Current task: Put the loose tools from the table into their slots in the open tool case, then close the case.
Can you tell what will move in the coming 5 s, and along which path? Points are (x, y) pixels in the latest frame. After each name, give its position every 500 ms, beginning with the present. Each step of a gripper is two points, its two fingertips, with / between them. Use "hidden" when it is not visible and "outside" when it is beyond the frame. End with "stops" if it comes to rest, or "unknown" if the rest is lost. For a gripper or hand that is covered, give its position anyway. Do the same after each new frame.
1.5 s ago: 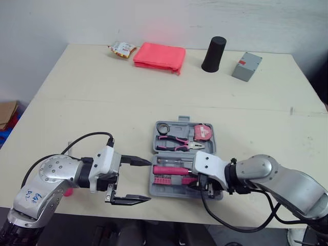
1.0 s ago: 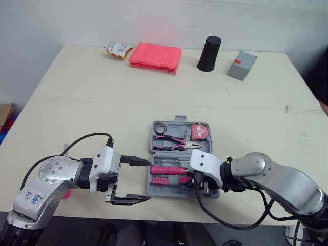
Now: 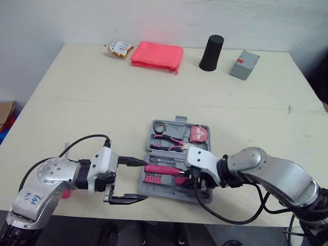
left gripper: (149, 164)/(149, 197) (147, 165)/(147, 198) (145, 166)/(145, 199) (144, 165)/(145, 197) (144, 163)/(144, 195) (143, 163)/(143, 194) (116, 153)/(123, 179) (18, 163)/(37, 171) (0, 167)/(16, 170) (22, 173)/(57, 172) (52, 173)/(70, 173)
right gripper: (181, 183)/(181, 186) (178, 183)/(178, 186) (175, 183)/(175, 186) (176, 181)/(176, 184) (178, 179)/(178, 182) (178, 181)/(178, 184) (206, 165)/(204, 172) (303, 138)/(285, 155) (293, 132)/(273, 150) (218, 132)/(212, 165) (214, 130)/(208, 164)

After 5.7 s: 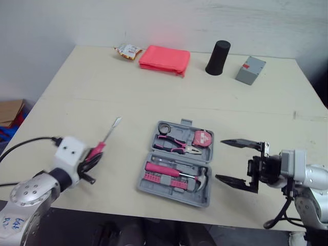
pink-handled screwdriver: (98, 147) (140, 169) (172, 188) (169, 188) (169, 189) (169, 191) (169, 192) (169, 194) stops
left gripper: (93, 149)/(102, 153) (133, 167)/(136, 173) (165, 182)/(163, 190) (164, 183)/(162, 191) (176, 176)/(172, 194) (181, 175)/(176, 193) (175, 181)/(173, 189) (172, 185)/(171, 188) (174, 186)/(173, 189) (174, 193)/(173, 196) (174, 192)/(173, 196)
right gripper: (220, 141)/(215, 176) (224, 163)/(219, 199) (228, 180)/(222, 219) (231, 179)/(223, 217) (227, 169)/(218, 206) (227, 167)/(218, 202) (232, 171)/(222, 206) (235, 175)/(225, 208) (235, 176)/(224, 209) (236, 179)/(225, 212) (236, 179)/(226, 212)

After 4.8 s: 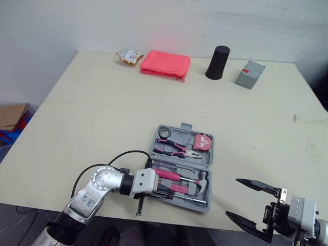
grey plastic tool case: (178, 169) (178, 169) (178, 169) (177, 168) (180, 159) (183, 153) (182, 151) (180, 149) stops
pink-handled screwdriver: (171, 195) (170, 195) (169, 197) (168, 195) (173, 185) (176, 179) (175, 178) (174, 176) stops
left gripper: (174, 193)/(173, 196) (175, 192)/(173, 196) (145, 145)/(145, 148) (150, 151)/(149, 153) (155, 147)/(155, 149) (159, 138)/(158, 140) (161, 128)/(161, 131) (160, 128)/(159, 130) (157, 129)/(156, 132) stops
right gripper: (236, 179)/(225, 212) (236, 179)/(226, 211) (239, 162)/(229, 175) (215, 165)/(212, 170) (208, 157)/(208, 159) (213, 144)/(213, 146) (217, 133)/(217, 135) (211, 133)/(211, 136) (205, 133)/(205, 135) (203, 133)/(203, 136) (203, 134)/(203, 137)

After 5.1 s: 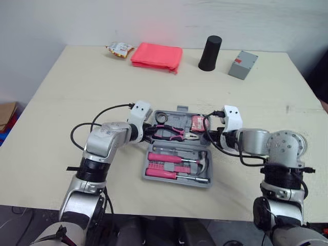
grey plastic tool case: (179, 149) (187, 131) (185, 148) (183, 149) (186, 148) (185, 148) (182, 148) (179, 149) (178, 148) stops
pink-handled screwdriver: (174, 176) (178, 159) hidden hidden hidden hidden hidden hidden hidden hidden hidden
left gripper: (157, 129)/(156, 132) (156, 109)/(158, 113) (137, 126)/(143, 141) (110, 128)/(120, 142) (152, 125)/(155, 130) (176, 129)/(176, 131) (187, 139)/(186, 141) (198, 149)/(197, 151) (196, 146)/(195, 148) (193, 144)/(192, 146) (192, 142)/(191, 145)
right gripper: (202, 134)/(202, 137) (217, 119)/(213, 121) (235, 138)/(224, 149) (254, 161)/(240, 173) (222, 165)/(218, 170) (209, 165)/(209, 168) (209, 164)/(208, 167) (208, 163)/(208, 166) (201, 162)/(201, 165) (195, 162)/(194, 164) (189, 161)/(188, 163)

